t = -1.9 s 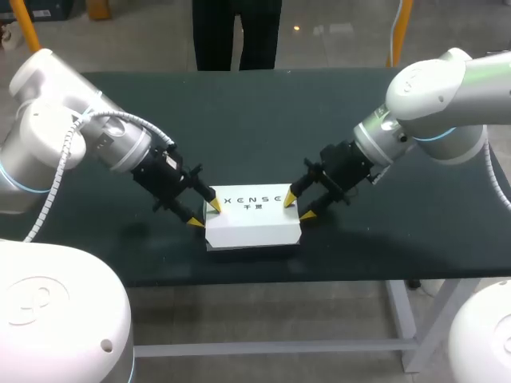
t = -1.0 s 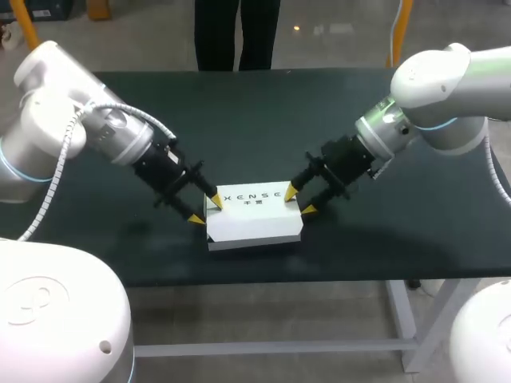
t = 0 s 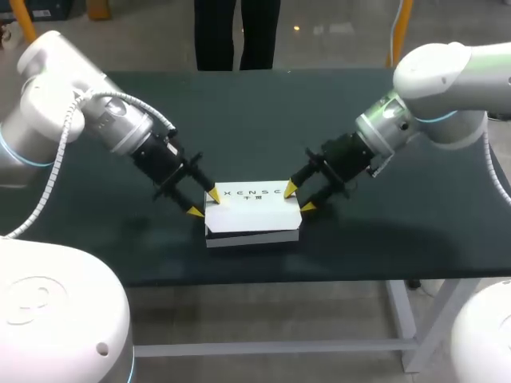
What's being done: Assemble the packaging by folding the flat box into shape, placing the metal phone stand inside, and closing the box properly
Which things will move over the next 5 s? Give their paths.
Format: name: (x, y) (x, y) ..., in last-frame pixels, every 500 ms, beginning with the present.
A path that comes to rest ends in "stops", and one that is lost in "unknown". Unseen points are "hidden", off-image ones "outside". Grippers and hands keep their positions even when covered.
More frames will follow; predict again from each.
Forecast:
robot's right gripper: (297, 202) (297, 200) (297, 198) (296, 195) (296, 193) (295, 192) stops

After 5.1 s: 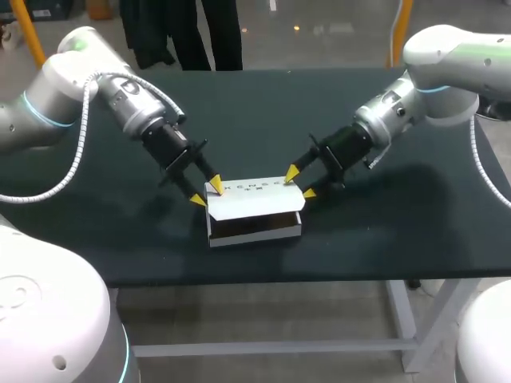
robot's left gripper: (210, 195) (212, 192) (212, 190) (212, 188) (211, 187) (211, 185) (211, 184) (211, 180) stops
robot's right gripper: (297, 189) (298, 186) (299, 185) (299, 183) (299, 182) (298, 180) (297, 179) (296, 178) (295, 176) stops

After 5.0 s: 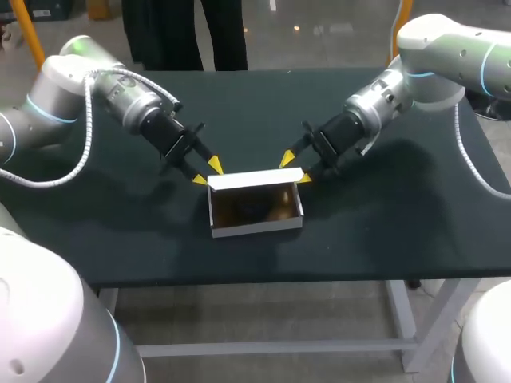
robot's left gripper: (211, 176) (211, 176) (211, 177) (212, 180) (213, 180) (214, 183) (214, 188) (213, 191) (211, 192) (209, 189) (204, 185)
robot's right gripper: (293, 174) (292, 174) (291, 175) (292, 177) (292, 177) (294, 181) (294, 185) stops

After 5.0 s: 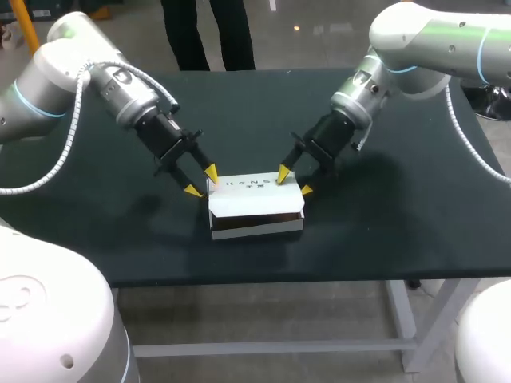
robot's left gripper: (205, 185) (204, 177) (205, 162) (210, 167) (221, 166) (225, 169) (227, 185) (236, 184) (232, 191) (233, 189) (236, 193)

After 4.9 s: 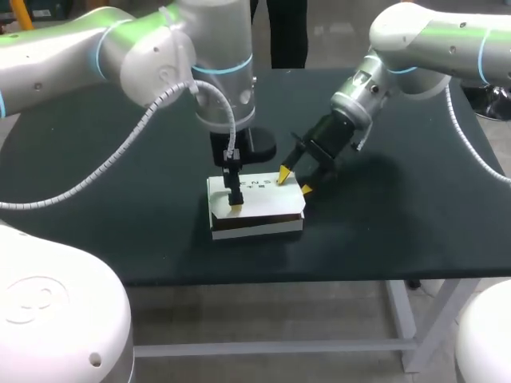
robot's left gripper: (235, 192) (238, 194) (239, 197) (239, 197) (240, 196) (242, 197) (242, 198) (242, 200) (242, 201) (243, 203) (243, 206)
robot's right gripper: (292, 188) (292, 188) (292, 188) (292, 188) (292, 188) (292, 188) (293, 189) (293, 189) (295, 189) (300, 190) (303, 190)

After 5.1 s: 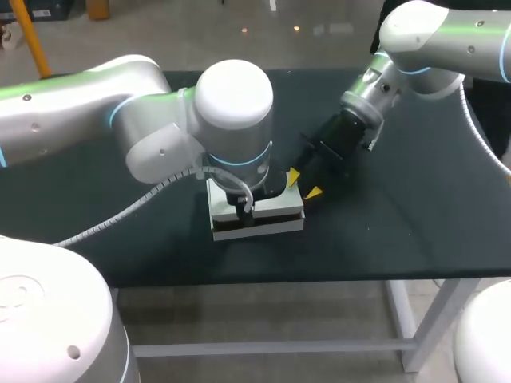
robot's left gripper: (243, 207) (243, 208) (243, 209) (243, 210) (243, 211) (243, 212) (244, 213) (239, 212) (236, 206) (219, 202) (221, 209)
robot's right gripper: (303, 190) (301, 188) (298, 190) (297, 196) (300, 203) stops

